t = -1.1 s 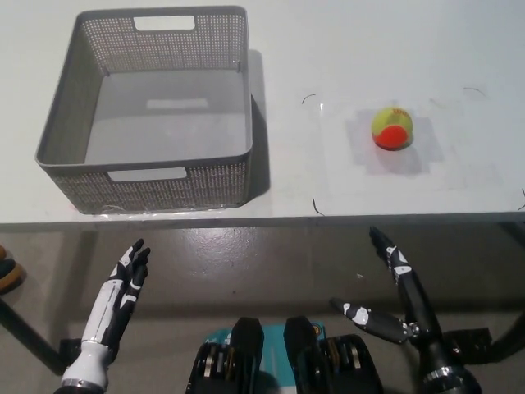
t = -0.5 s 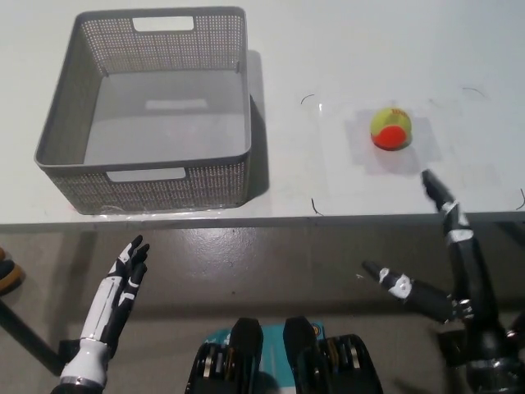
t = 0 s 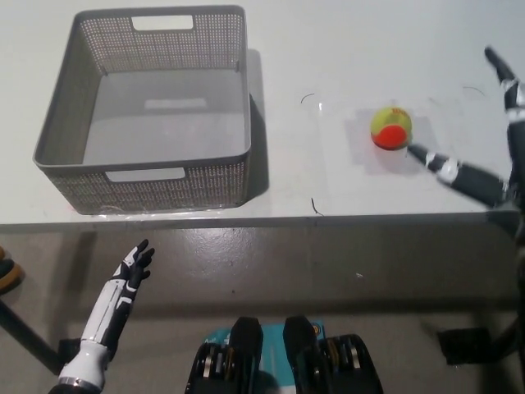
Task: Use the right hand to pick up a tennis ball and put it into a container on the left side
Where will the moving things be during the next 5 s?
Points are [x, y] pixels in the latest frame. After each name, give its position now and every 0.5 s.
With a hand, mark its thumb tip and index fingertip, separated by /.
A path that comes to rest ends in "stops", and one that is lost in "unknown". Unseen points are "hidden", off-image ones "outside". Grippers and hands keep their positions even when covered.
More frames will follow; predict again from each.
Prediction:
yellow and orange tennis ball: [392, 128] [392, 128] [392, 128] [392, 128] [392, 128] [392, 128] [394, 125] [394, 123] [399, 98] [386, 38] [289, 1]
left robot hand: [139, 268]/[146, 240] [148, 273]/[154, 246] [148, 280]/[155, 252] [149, 281]/[156, 253] [150, 284]/[157, 255] stops
right robot hand: [409, 148]/[487, 49] [389, 63]/[461, 0] [363, 53]/[408, 0] [371, 86]/[407, 27] [364, 122]/[397, 71] [355, 144]/[386, 95] [360, 148]/[390, 101] [378, 142]/[394, 100] [381, 115]/[403, 78] [364, 54]/[391, 14] [272, 11]/[295, 0]

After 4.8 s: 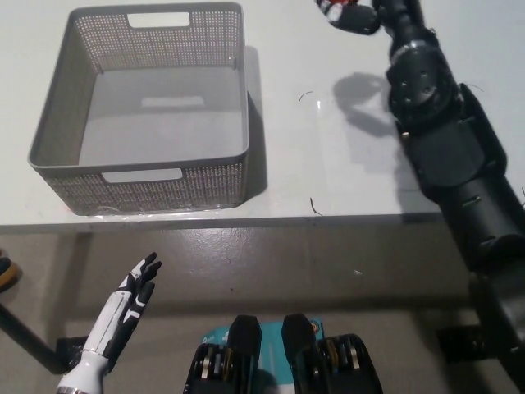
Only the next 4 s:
yellow and orange tennis ball: [339, 0] [215, 3] [153, 62] [147, 99] [116, 137] [95, 153] [90, 154] [98, 153] [98, 153]
left robot hand: [151, 283]/[154, 254] [154, 289]/[155, 259] [160, 292]/[158, 263] [168, 294]/[164, 263] [171, 294]/[167, 263] [169, 293]/[167, 263] [162, 297]/[163, 268] [153, 294]/[159, 265] [135, 291]/[143, 263]
right robot hand: [317, 1]/[345, 0] [203, 27]/[220, 0] [144, 88]/[150, 34] [133, 106]/[149, 29] [128, 83]/[160, 9] [199, 105]/[231, 9] [370, 243]/[425, 167] [361, 306]/[405, 239] [351, 320]/[387, 258]

